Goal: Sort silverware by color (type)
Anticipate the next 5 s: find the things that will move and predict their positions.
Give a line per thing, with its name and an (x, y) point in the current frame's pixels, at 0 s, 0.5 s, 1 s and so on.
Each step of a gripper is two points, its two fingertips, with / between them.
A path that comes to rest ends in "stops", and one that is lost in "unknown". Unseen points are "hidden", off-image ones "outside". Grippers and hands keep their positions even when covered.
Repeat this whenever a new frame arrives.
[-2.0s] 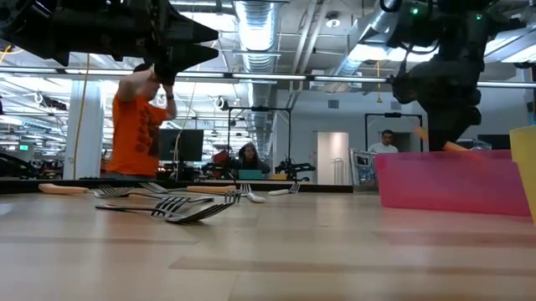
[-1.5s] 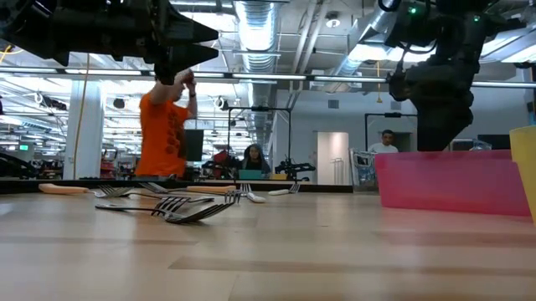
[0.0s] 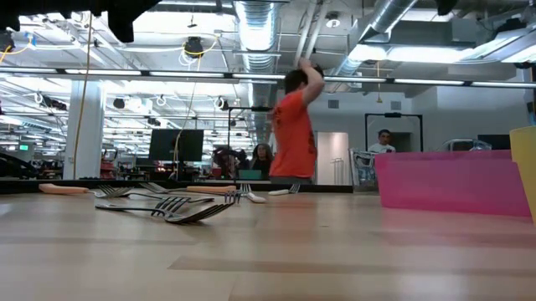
robot's left gripper: outside (164, 28)/(156, 8) (160, 81)/(154, 65) (166, 49)/(155, 29) (150, 43)/(140, 24) (140, 85)/(129, 66) (149, 99)/(139, 80) (164, 69)/(155, 47) (149, 102)/(143, 87) (150, 123)/(145, 113) (149, 149)/(147, 145)
robot's right gripper: outside outside/(397, 10) outside/(395, 24) (403, 2)/(395, 26) (403, 2)/(395, 26) (397, 13)/(390, 36) (393, 15)/(387, 37) outside/(385, 17) outside/(386, 19) (391, 1)/(386, 23) (391, 5)/(387, 26)

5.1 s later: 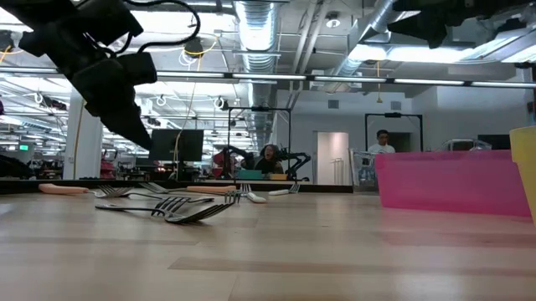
robot's left gripper: (151, 147)/(148, 142) (150, 97)/(148, 85) (139, 122)/(140, 111) (145, 118)/(147, 107) (152, 100)/(152, 86) (152, 82)/(150, 66) (155, 48)/(151, 27) (145, 10)/outside (136, 34)/(130, 12) (135, 53)/(131, 33) (140, 42)/(134, 21)
robot's right gripper: (392, 8)/(387, 28) outside/(394, 11) outside/(392, 18) outside/(398, 20) outside/(400, 12) outside/(400, 14) outside outside outside/(431, 15) outside/(427, 16) (420, 3)/(412, 27)

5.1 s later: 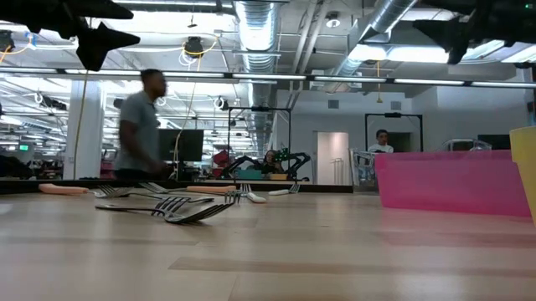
robot's left gripper: (140, 42)/(134, 21) (140, 42)/(134, 21) (140, 42)/(134, 21) (139, 48)/(134, 27) (145, 100)/(145, 87) (163, 118)/(161, 108) (161, 125)/(165, 119) (177, 137)/(181, 135) (198, 147)/(199, 149) (197, 181)/(194, 186) (187, 199)/(184, 201)
robot's right gripper: outside/(412, 25) (421, 1)/(411, 27) (418, 1)/(412, 27) outside outside outside/(434, 8) outside/(434, 14) outside/(434, 20) outside/(434, 25) stops

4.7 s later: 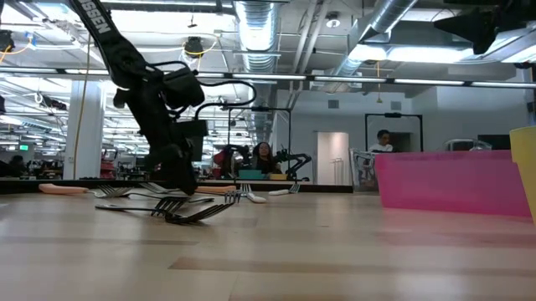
silver metal fork: (207, 196) (206, 195) (202, 190) (205, 170) (216, 134) (233, 86) (249, 54) (246, 67) (245, 67) (243, 68) (246, 73)
robot's left gripper: (194, 192)/(190, 198) (184, 201)/(184, 201) (185, 190)/(185, 190) (182, 156)/(182, 156) (206, 89)/(206, 89) (236, 41)/(236, 41) (258, 46)/(258, 46) (258, 57)/(258, 57) (259, 51)/(259, 51) stops
robot's right gripper: outside/(434, 25) outside/(434, 25) outside/(434, 25) (443, 2)/(434, 29) (418, 28)/(415, 53) (381, 37)/(382, 59) (336, 37)/(341, 58) (284, 29)/(298, 48) (267, 32)/(279, 51) (268, 35)/(276, 49) (272, 41)/(273, 42)

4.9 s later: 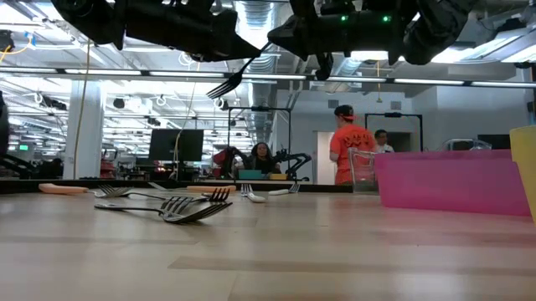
silver metal fork: (242, 70) (261, 84) (330, 79) (385, 75) hidden hidden hidden hidden hidden hidden hidden
robot's left gripper: (260, 50)/(260, 50) (257, 57)/(263, 56) (249, 61)/(258, 60) (233, 59)/(240, 53) (231, 64)/(238, 58) (228, 72)/(235, 68) (226, 77)/(233, 72) (224, 79)/(231, 75) (224, 79)/(231, 75) (222, 82)/(229, 80) (221, 83)/(228, 81)
robot's right gripper: (272, 41)/(272, 42) (281, 50)/(282, 51) (302, 67)/(303, 67) (381, 38)/(381, 40) outside outside outside outside outside outside outside

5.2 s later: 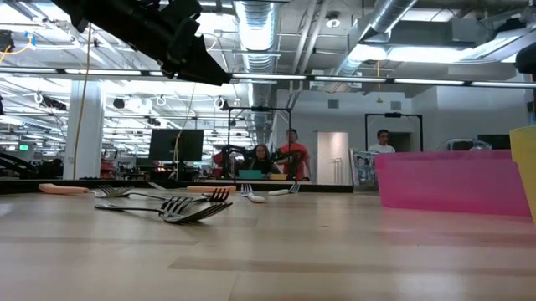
robot's left gripper: (222, 83)/(228, 81) (223, 83)/(228, 80) (223, 83)/(229, 80) (220, 57)/(224, 47) (191, 13)/outside (186, 15)/outside (186, 5)/outside outside (169, 5)/outside (166, 39)/(156, 15) (167, 52)/(160, 30)
robot's right gripper: outside outside outside outside/(443, 9) outside outside outside outside outside/(403, 0) (397, 1)/(388, 15) outside

